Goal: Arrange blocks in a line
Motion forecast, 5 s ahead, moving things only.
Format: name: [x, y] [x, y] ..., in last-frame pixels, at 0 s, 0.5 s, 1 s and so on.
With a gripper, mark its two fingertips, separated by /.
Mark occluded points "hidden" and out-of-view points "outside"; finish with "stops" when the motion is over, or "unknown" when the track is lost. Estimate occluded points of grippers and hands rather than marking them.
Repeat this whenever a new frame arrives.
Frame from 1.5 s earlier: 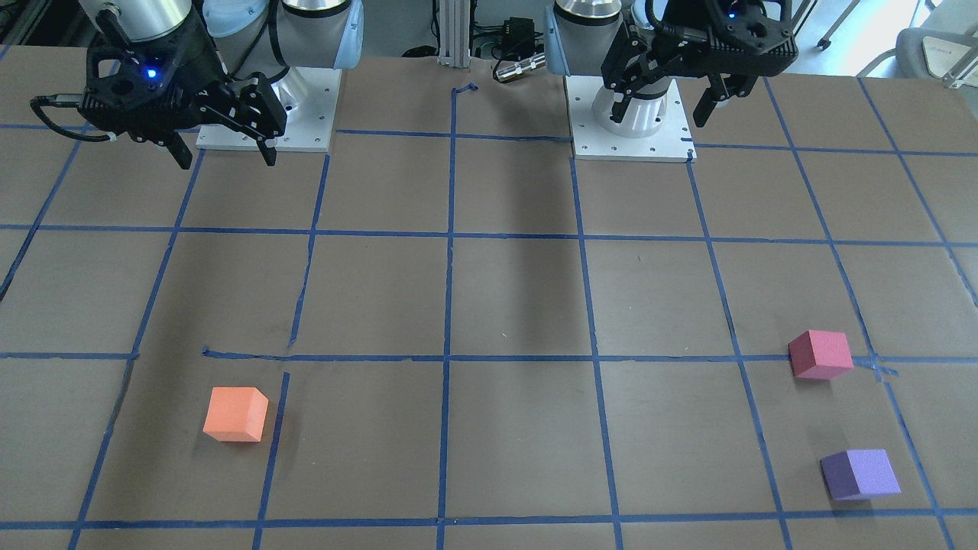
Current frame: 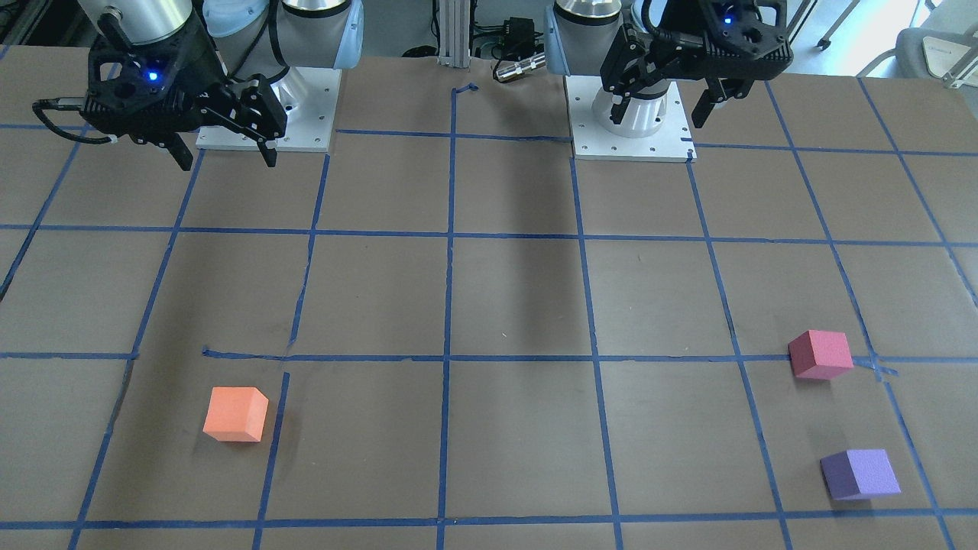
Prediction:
orange block: [235, 414] [235, 414] [235, 414] [235, 414] [235, 414] [235, 414] [235, 414] [235, 414] [235, 414] [234, 416] [286, 421]
robot's right gripper: [272, 163]/[194, 166] [272, 163]/[195, 166] [271, 165]/[193, 169] [267, 174]/[189, 177] [258, 224]/[181, 226] [256, 345]/[180, 348] [239, 414]/[170, 413] [254, 423]/[190, 423] [264, 424]/[203, 424] [257, 423]/[216, 423] [283, 428]/[245, 427]

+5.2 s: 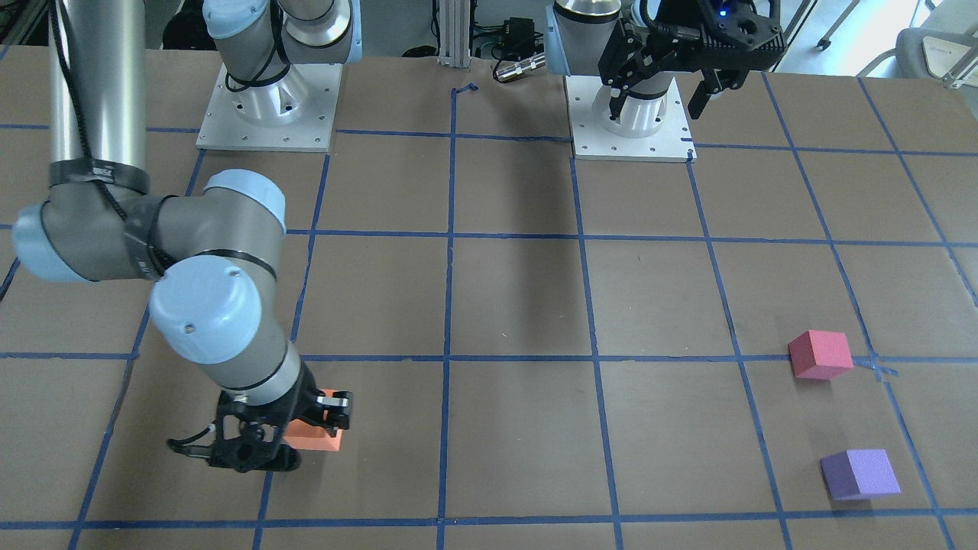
orange block: [315, 423] [383, 422] [452, 422] [467, 422] stops
robot's left gripper: [688, 116]/[616, 114] [691, 117]/[619, 114] [726, 139]/[656, 137] [817, 168]/[751, 164] [869, 221]/[805, 217] [886, 306]/[822, 302] [793, 369]/[733, 368] [677, 415]/[617, 419] [559, 435]/[498, 442] [517, 428]/[457, 435] [506, 425]/[446, 430]
robot's right gripper: [329, 429]/[290, 427] [449, 431]/[410, 431] [479, 428]/[444, 429] [486, 426]/[451, 427] [506, 423]/[447, 425] [480, 385]/[413, 386] [393, 320]/[316, 321] [323, 254]/[247, 255] [315, 235]/[239, 235] [306, 217]/[228, 216] [301, 198]/[221, 198]

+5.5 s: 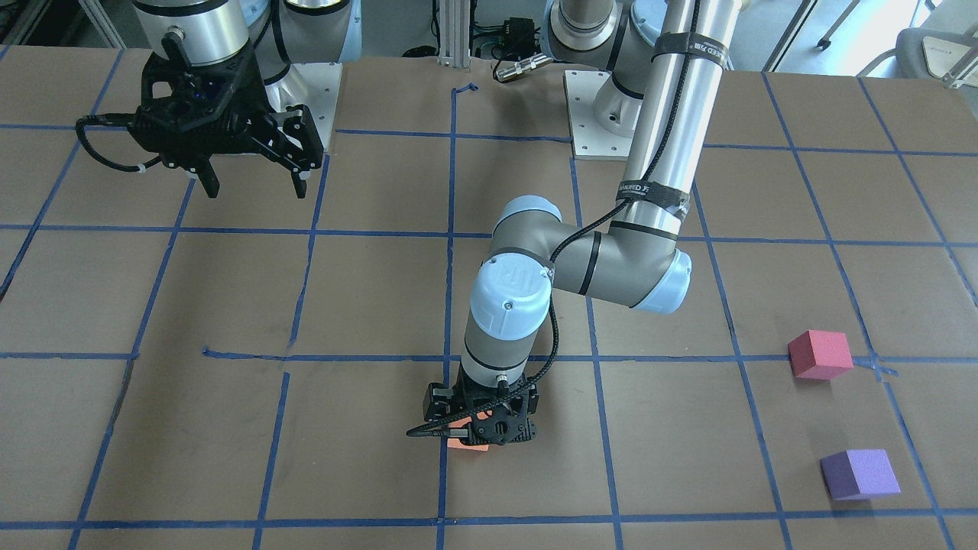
orange block: [468, 423] [505, 433] [574, 434] [700, 416] [825, 399] [863, 401] [847, 415] stops
robot's left gripper: [502, 422]/[443, 427] [498, 422]/[458, 425] [588, 437]/[560, 441] [782, 417]/[756, 423] [885, 390]/[860, 391] [880, 407]/[855, 407] [862, 418]/[839, 417] [850, 421]/[828, 421] [877, 392]/[825, 392] [837, 282]/[779, 282] [704, 197]/[632, 197]
robot's right gripper: [300, 194]/[220, 194] [300, 187]/[220, 187] [295, 175]/[215, 175] [280, 176]/[199, 177] stops

